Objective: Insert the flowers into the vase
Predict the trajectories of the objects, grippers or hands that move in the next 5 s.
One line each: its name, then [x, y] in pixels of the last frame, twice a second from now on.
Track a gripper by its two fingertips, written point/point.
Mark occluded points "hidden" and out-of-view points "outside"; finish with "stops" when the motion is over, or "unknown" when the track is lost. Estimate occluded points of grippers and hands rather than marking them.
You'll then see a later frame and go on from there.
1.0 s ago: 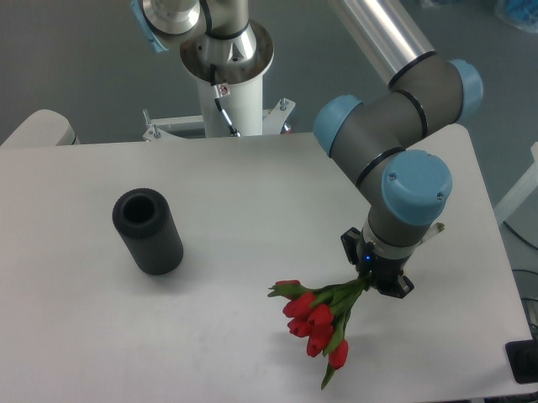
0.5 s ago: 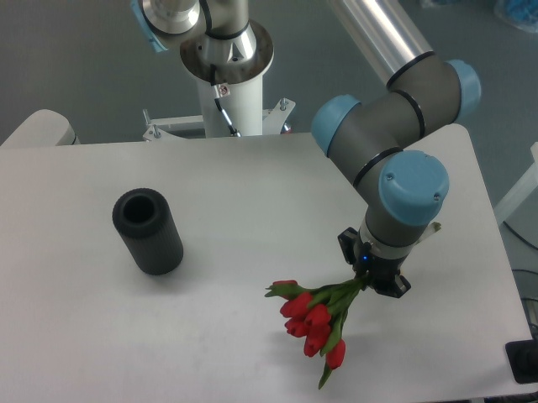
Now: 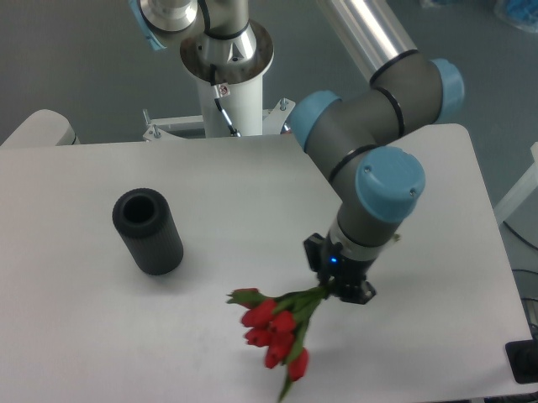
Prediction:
red tulip bouquet: [292, 316] [221, 303] [158, 278] [112, 228] [89, 175] [80, 158] [72, 157] [77, 168] [91, 180] [107, 192] [123, 203]
gripper: [327, 290]/[327, 290] [255, 277]/[255, 277] [187, 275]/[187, 274] [138, 229]/[138, 228] [112, 188]/[111, 187] [106, 181]/[104, 178] [95, 180]/[93, 175] [104, 197]/[101, 190] [113, 205]/[108, 196] [121, 213]/[112, 193] [143, 226]/[126, 191]

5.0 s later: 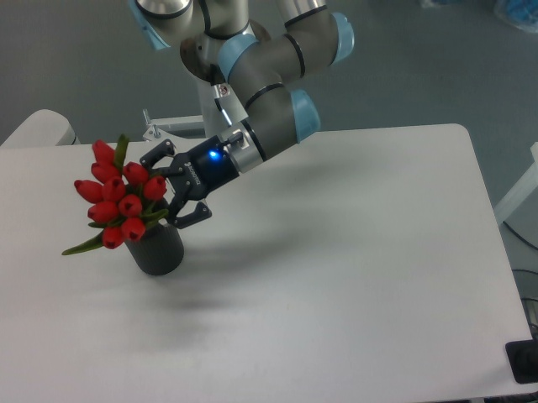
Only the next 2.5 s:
gripper: [143, 226]/[126, 191] [178, 233]/[151, 190] [226, 234]/[193, 193] [294, 265]/[256, 226] [368, 281]/[329, 247] [416, 285]/[378, 251]

